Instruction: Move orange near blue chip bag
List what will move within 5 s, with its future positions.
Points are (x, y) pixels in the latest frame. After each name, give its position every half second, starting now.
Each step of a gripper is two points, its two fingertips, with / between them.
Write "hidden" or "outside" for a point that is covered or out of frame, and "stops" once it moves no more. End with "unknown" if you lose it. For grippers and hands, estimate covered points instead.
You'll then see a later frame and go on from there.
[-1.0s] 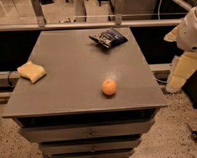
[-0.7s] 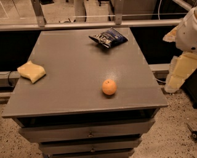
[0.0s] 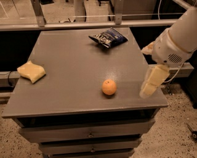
orange: (109, 87) (109, 87) (109, 87) (109, 87) (109, 86) (116, 79) (118, 77) (119, 58) (119, 40) (117, 40) (116, 41)
robot gripper: (143, 96)/(142, 51) (125, 102)/(126, 59) (112, 106)/(115, 64) (106, 106)/(110, 70) (102, 97)/(106, 78) (110, 87)/(112, 71) (113, 83)/(114, 69) (112, 63)/(116, 50) (113, 45)/(118, 33) (111, 44)/(116, 34) (110, 44)/(115, 34)

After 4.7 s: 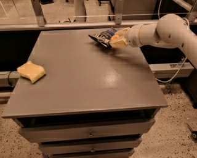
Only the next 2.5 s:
orange: (116, 40) (116, 41) (117, 42) (117, 43) (114, 45) (113, 45)
robot gripper: (110, 44)/(115, 34) (110, 44)/(116, 34) (111, 45)/(117, 35) (111, 45)/(117, 36) (108, 53)/(125, 31) (113, 54)/(131, 29)

